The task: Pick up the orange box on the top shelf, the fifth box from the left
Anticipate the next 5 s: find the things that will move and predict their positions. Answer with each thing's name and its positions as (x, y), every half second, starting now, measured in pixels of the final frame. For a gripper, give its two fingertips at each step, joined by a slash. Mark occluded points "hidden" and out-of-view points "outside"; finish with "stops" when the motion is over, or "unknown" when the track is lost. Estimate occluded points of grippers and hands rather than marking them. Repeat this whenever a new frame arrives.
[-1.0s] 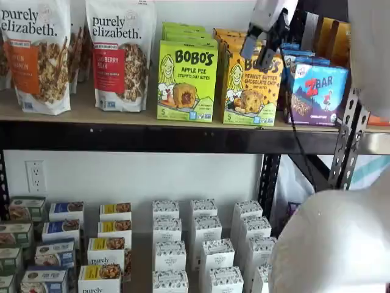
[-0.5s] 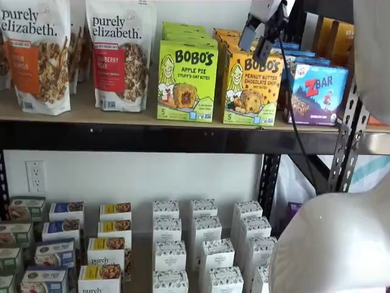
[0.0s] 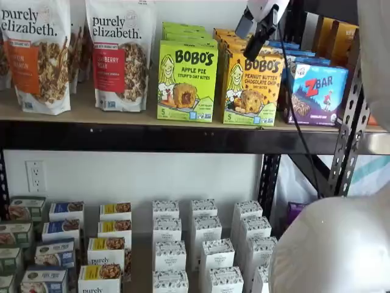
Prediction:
robot gripper: (240, 36)/(249, 59) (246, 38)/(255, 60) (248, 46)/(258, 68) (249, 53)/(260, 74) (250, 58)/(261, 80) (247, 62)/(257, 83) (244, 62)/(253, 83) (244, 63)/(252, 83) (246, 67)/(251, 83) (248, 71)/(251, 82) (249, 71)/(250, 81)

